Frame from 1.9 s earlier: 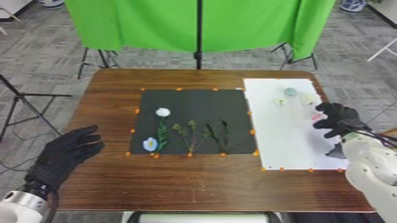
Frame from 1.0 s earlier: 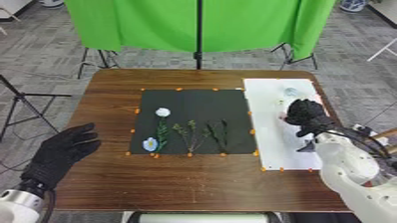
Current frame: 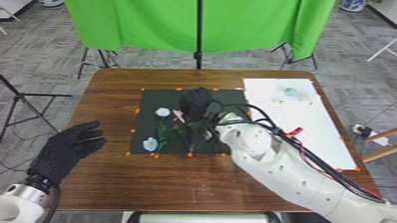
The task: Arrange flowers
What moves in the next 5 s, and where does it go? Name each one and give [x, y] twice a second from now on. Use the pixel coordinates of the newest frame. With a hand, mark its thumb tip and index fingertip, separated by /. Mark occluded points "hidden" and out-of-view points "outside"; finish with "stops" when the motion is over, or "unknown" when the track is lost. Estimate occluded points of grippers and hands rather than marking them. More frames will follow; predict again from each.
small cream flower: [280, 102] [280, 102] [280, 102] [280, 102] hidden [280, 102] [279, 103] [270, 105] [228, 112] [202, 118] [201, 120]
right hand: [185, 120]/[182, 111] [186, 117]/[183, 110] [188, 117]/[184, 108] [190, 105]/[186, 90] [244, 95]/[244, 78] [271, 101]/[274, 88] [277, 105]/[281, 96] [271, 106]/[273, 100] [231, 114]/[230, 107] [206, 120]/[203, 112] [203, 123]/[201, 113]

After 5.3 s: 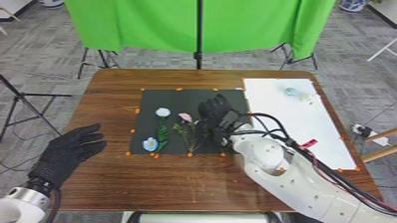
large white carnation: [308, 99] [308, 99] [308, 99] [308, 99] [308, 101] [282, 95] [248, 99] [220, 107] [218, 112] [221, 113] [225, 113]
right hand: [201, 125]/[200, 113] [219, 109]/[218, 94] [277, 101]/[283, 81] [308, 103]/[315, 83] [305, 107]/[310, 94] [282, 98]/[285, 89] [249, 102]/[249, 93] [222, 109]/[219, 100] [220, 115]/[216, 104] [223, 117]/[220, 105] [223, 115]/[223, 103]

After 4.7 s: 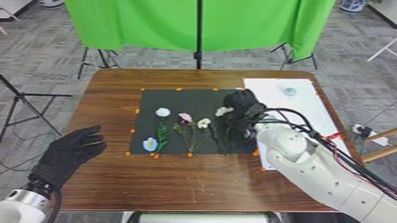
round pale teal flower: [290, 92] [290, 92] [290, 92] [290, 92] [290, 92] [278, 101] [260, 115] [241, 128] [241, 133] [239, 140] [239, 140]
right hand: [226, 116]/[224, 103] [222, 115]/[222, 102] [222, 110]/[225, 96] [264, 97]/[266, 77] [286, 99]/[286, 84] [275, 109]/[275, 99] [258, 120]/[258, 110] [241, 131]/[241, 122] [240, 138]/[239, 128] [241, 142]/[235, 133] [238, 142]/[234, 132]

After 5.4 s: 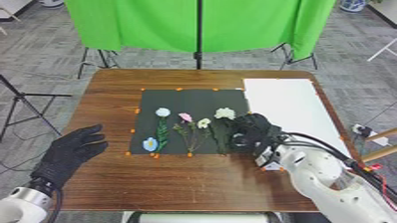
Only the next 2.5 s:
left hand: [105, 146]/[108, 144] [105, 145]/[108, 143] [99, 143]/[102, 139] [92, 140]/[96, 132] [98, 138]/[103, 131] [104, 136]/[110, 130]
right hand: [234, 142]/[233, 131] [236, 130]/[231, 117] [256, 106]/[258, 84] [280, 87]/[292, 56] [279, 98]/[292, 68] [277, 110]/[292, 81]

